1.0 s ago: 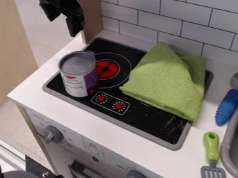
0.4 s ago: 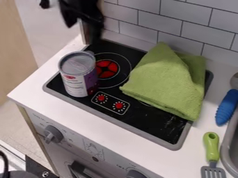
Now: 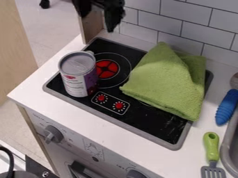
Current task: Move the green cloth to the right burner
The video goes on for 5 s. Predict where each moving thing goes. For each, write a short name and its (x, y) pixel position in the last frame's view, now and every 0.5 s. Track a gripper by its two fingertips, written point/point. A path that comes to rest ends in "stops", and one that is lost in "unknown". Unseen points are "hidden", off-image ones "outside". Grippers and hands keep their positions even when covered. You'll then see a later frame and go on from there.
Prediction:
green cloth: (170, 81) (170, 81) (170, 81) (170, 82) (169, 83) (164, 79) (153, 67) (138, 59) (124, 53) (120, 50) (117, 50)
black robot gripper: (83, 17)/(110, 32) (123, 40)/(143, 49) (152, 64)/(158, 67) (159, 77)/(165, 80) (158, 84)/(163, 86) (151, 78)/(156, 81) (140, 67)/(145, 70) (124, 59)/(129, 61) (110, 52)/(115, 54) (106, 49)/(111, 50) (101, 35)/(111, 36)

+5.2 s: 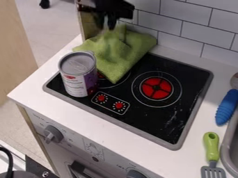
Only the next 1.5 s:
black robot gripper: (100, 29)/(111, 30) (91, 21)/(119, 25) (89, 37)/(117, 48) (105, 51)/(132, 68)

